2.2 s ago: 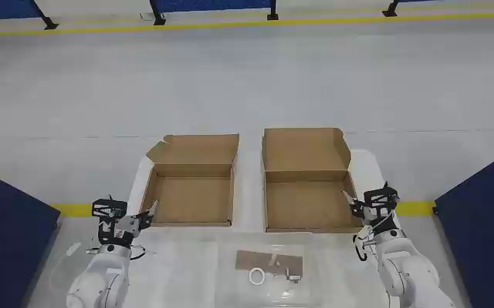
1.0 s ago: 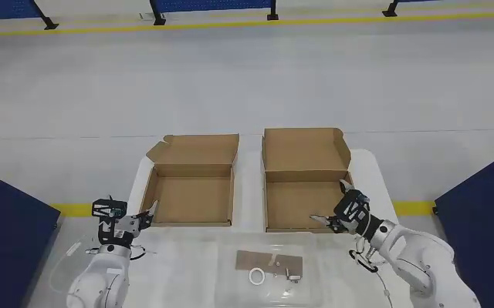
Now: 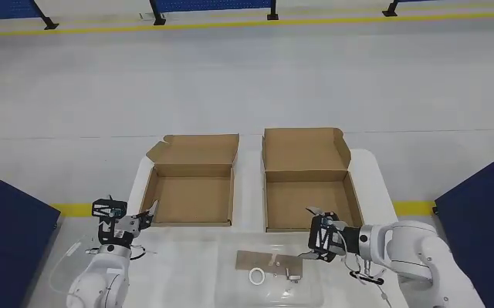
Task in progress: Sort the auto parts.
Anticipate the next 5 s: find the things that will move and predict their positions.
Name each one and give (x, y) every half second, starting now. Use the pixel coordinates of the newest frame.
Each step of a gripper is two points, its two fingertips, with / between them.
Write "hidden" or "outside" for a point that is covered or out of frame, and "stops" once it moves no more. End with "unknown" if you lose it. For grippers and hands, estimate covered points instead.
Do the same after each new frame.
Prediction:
robot's right gripper: (299, 259)/(309, 207) (296, 274)/(301, 220) (296, 274)/(301, 220) (294, 285)/(296, 231) (294, 291)/(295, 236) (296, 296)/(294, 241) (296, 297)/(292, 242) (297, 298)/(291, 244) stops

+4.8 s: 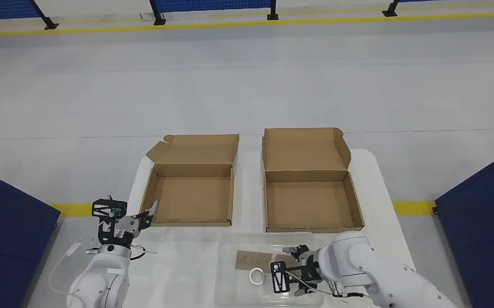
robot's right gripper: (297, 298)/(288, 246) (297, 298)/(288, 246) (296, 301)/(287, 248) outside/(283, 255) outside/(283, 255) outside/(283, 255) outside/(285, 261) stops

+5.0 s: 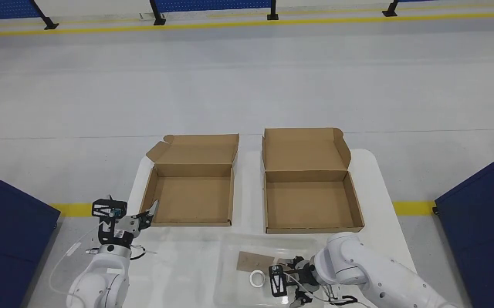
L-shaped metal part: (293, 280) (293, 280) (293, 280) (293, 280) (293, 280) (293, 280) (293, 280) (292, 278) (290, 271) (288, 263) (291, 254)
robot's right gripper: outside/(285, 260) outside/(285, 260) outside/(286, 257) outside/(292, 257) outside/(290, 261) (299, 304)/(293, 267) (298, 296)/(295, 275) (296, 285)/(296, 282) (294, 277)/(294, 273) (290, 274)/(289, 270) (294, 259)/(294, 255)

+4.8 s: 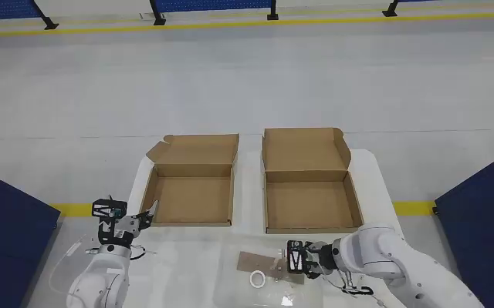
L-shaped metal part: (288, 256) (296, 250) (295, 250) (294, 247) (294, 234) (296, 224) (298, 214) (307, 201) (317, 190) (329, 180) (344, 165)
robot's right gripper: (290, 264)/(290, 260) (299, 257)/(298, 254) (298, 257)/(298, 254) (295, 257)/(295, 253) (293, 245)/(293, 241) (296, 236)/(295, 232) (298, 226)/(297, 222) (304, 214)/(302, 211) (315, 206)/(311, 204) (340, 187)/(333, 186) (352, 175)/(344, 175)

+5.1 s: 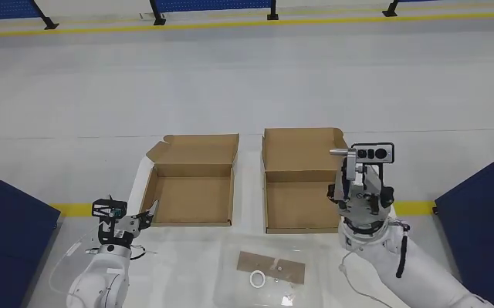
L-shaped metal part: (348, 161) (348, 167) (348, 172) (355, 175) (354, 178) (360, 178) (365, 181) (365, 187) (369, 191) (375, 195) (381, 195)
robot's right gripper: (359, 170)/(350, 170) (373, 167)/(364, 167) (342, 188)/(334, 187) (385, 180)/(376, 179) (345, 196)/(337, 195) (380, 188)/(370, 187) (379, 187)/(369, 187) (376, 204)/(366, 203) (372, 204)/(363, 203) (386, 206)/(378, 206) (397, 206)/(389, 205)

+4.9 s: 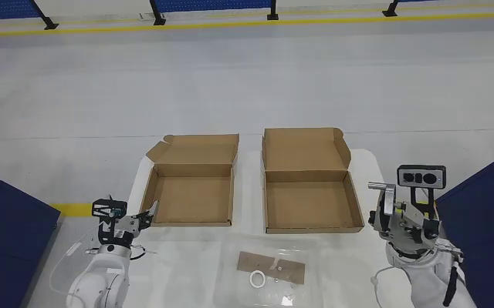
L-shaped metal part: (386, 196) (360, 195) (335, 202) (314, 207) (313, 203) (312, 197) (318, 197) hidden hidden hidden hidden
robot's right gripper: (397, 206)/(389, 205) (367, 203)/(362, 202) (348, 210)/(345, 209) (310, 215)/(311, 214) (308, 213)/(309, 212) (309, 198)/(311, 197) (311, 200)/(314, 199) (326, 203)/(329, 202) (334, 203)/(337, 202) (334, 204)/(337, 204) (328, 205)/(344, 203)

